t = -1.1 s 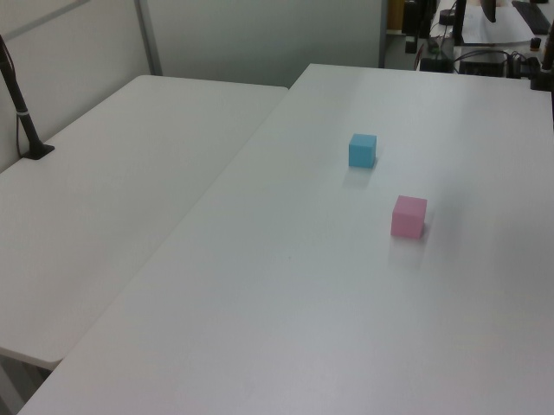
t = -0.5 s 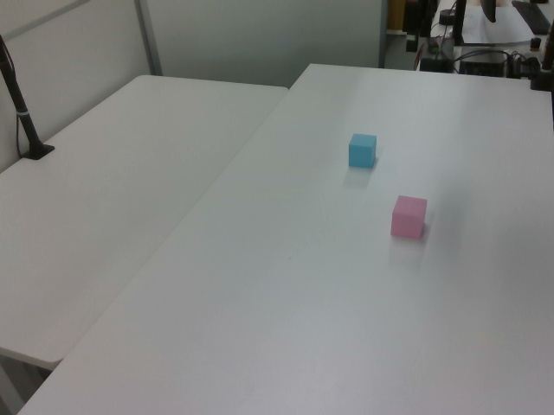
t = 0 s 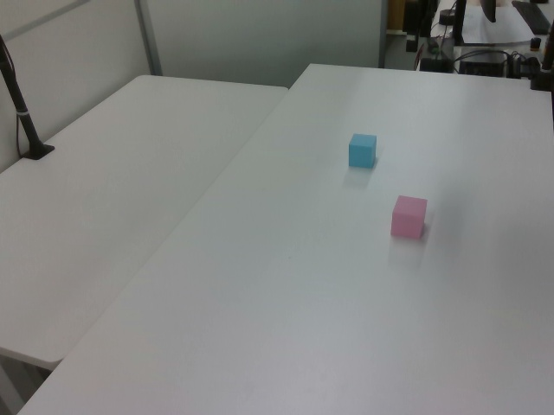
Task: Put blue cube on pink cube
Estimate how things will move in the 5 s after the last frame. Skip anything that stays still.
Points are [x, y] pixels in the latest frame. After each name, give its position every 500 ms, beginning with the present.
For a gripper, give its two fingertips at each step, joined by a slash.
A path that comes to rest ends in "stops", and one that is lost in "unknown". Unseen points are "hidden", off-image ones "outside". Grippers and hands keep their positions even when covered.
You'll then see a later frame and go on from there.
blue cube: [363, 150] [363, 150] [363, 150] [363, 150] [363, 150] [363, 150] [363, 150] [364, 150] [363, 149] [364, 137] [370, 94]
gripper: [424, 38]/[412, 52] [424, 38]/[412, 52] [416, 45]/[404, 60] [400, 50]/[388, 66] [381, 75]/[369, 91] [375, 110]/[364, 128] [370, 133]/[360, 151] [372, 136]/[362, 154] [365, 146]/[359, 159] [365, 140]/[359, 152] [374, 83]/[367, 94]

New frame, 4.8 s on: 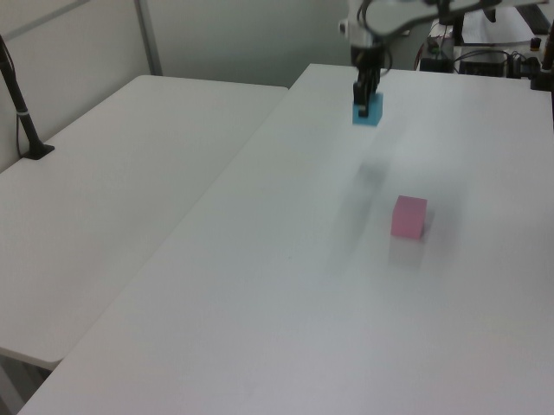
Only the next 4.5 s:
blue cube: [368, 109] [373, 69] [355, 84] [379, 92] [422, 110] [416, 152] [410, 182] [408, 190] stops
gripper: [371, 105]/[364, 116] [376, 67]/[369, 76] [356, 80]/[348, 90] [384, 91]/[379, 102] [424, 106]/[420, 119] [418, 148]/[411, 162] [411, 176]/[405, 191] [409, 183]/[403, 198] [414, 179]/[404, 202] [418, 154]/[406, 178]

